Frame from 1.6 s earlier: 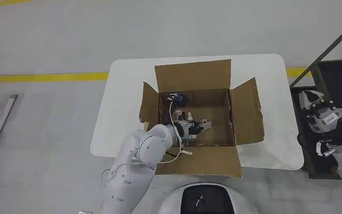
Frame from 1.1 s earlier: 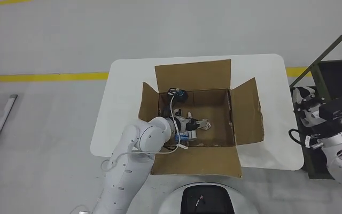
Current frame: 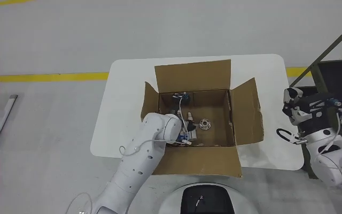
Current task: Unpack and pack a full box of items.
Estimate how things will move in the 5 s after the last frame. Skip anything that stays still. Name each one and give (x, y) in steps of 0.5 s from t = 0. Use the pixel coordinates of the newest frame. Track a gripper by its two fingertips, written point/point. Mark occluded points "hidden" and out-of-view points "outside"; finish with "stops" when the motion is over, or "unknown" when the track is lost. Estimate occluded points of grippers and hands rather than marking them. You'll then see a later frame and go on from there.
cardboard box: (199, 118) (198, 118) (198, 119) (197, 119) (197, 119) (197, 119) (197, 119) (197, 119) (199, 118) (217, 113) (223, 109)
clear water bottle with blue label: (181, 129) (181, 129) (180, 129) (179, 129) (177, 129) (176, 129) (177, 129) (178, 124) (187, 111) (190, 98) (181, 86)
small white spray bottle: (191, 127) (191, 127) (190, 127) (190, 127) (190, 127) (192, 127) (194, 127) (194, 127) (195, 128) (208, 124) (212, 122)
round metal flange: (205, 124) (204, 124) (203, 125) (203, 125) (203, 125) (203, 125) (203, 125) (203, 125) (204, 124) (218, 120) (224, 117)
robot's left gripper: (171, 119)/(200, 127) (169, 121)/(197, 129) (164, 120)/(192, 128) (163, 120)/(190, 130) (163, 119)/(187, 129) (162, 120)/(189, 132) (169, 122)/(184, 128) (172, 117)/(187, 123) (177, 104)/(193, 111) (179, 91)/(197, 99) (182, 88)/(200, 96)
robot's right gripper: (286, 89)/(286, 89) (280, 86)/(280, 86) (278, 85)/(278, 85) (277, 86)/(277, 86) (277, 87)/(277, 87) (277, 87)/(277, 87) (268, 87)/(279, 84) (247, 111)/(269, 98) (253, 101)/(256, 100) (271, 88)/(271, 88) (274, 86)/(275, 86)

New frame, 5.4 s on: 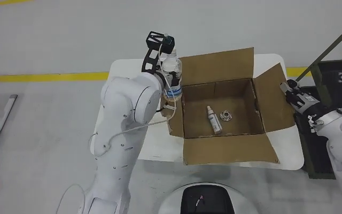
clear water bottle with blue label: (172, 77) (135, 91) (145, 115) (153, 130) (157, 133) stops
robot's left gripper: (161, 69)/(181, 75) (123, 86)/(142, 89) (140, 118)/(155, 123) (145, 124)/(160, 129) (143, 124)/(165, 131) (139, 115)/(167, 124) stops
robot's right gripper: (281, 84)/(281, 84) (278, 86)/(279, 86) (278, 88)/(278, 88) (281, 89)/(281, 89) (280, 87)/(288, 88) (286, 69)/(293, 67) (234, 106)/(234, 105) (229, 106)/(229, 106) (209, 108)/(210, 108) (216, 109)/(216, 109) (210, 115)/(226, 110)

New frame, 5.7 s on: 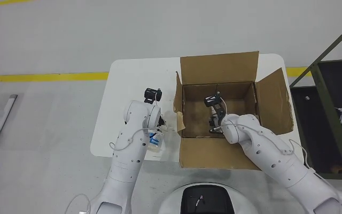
small white spray bottle: (217, 121) (215, 121) (213, 122) (217, 105) (225, 97) (248, 77) (320, 79) (304, 135) (281, 143) (273, 145) (270, 146)
robot's right gripper: (208, 120)/(223, 116) (206, 122)/(220, 117) (208, 123)/(217, 119) (210, 105)/(219, 104) (220, 92)/(226, 94) (233, 78)/(238, 79) (312, 74)/(325, 75) (295, 132)/(307, 134) (273, 142)/(284, 142) (269, 142)/(284, 142) (282, 123)/(306, 126)

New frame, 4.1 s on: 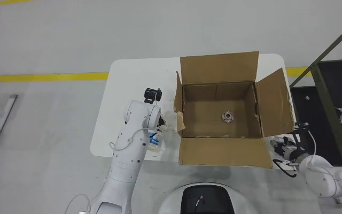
robot's right gripper: (272, 142)/(283, 142) (269, 142)/(285, 142) (305, 104)/(320, 107) (266, 77)/(267, 77) (226, 105)/(227, 105) (224, 107)/(224, 107) (219, 110)/(231, 106) (220, 114)/(234, 109) (219, 117)/(232, 112) (222, 115)/(229, 112) (223, 114)/(227, 112)

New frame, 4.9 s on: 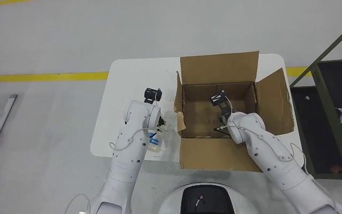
round metal flange: hidden hidden hidden hidden hidden hidden hidden hidden hidden (223, 96) (236, 89)
robot's right gripper: (223, 114)/(228, 112) (218, 112)/(222, 110) (213, 109)/(220, 106) (209, 113)/(219, 106) (209, 117)/(220, 110) (210, 116)/(219, 110) (210, 116)/(220, 109) (211, 116)/(218, 112) (214, 105)/(219, 103) (222, 93)/(227, 93) (224, 84)/(229, 85)

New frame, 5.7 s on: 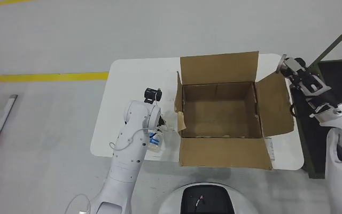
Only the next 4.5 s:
round metal flange: (282, 64) hidden hidden hidden (297, 131) (289, 139) (286, 140) stops
robot's right gripper: (286, 60)/(286, 62) (285, 60)/(286, 62) outside (326, 98)/(331, 99) (293, 132)/(299, 130) (288, 138)/(294, 135) (285, 137)/(290, 135) (280, 141)/(296, 133) (313, 89)/(327, 86) (337, 75)/(337, 75)

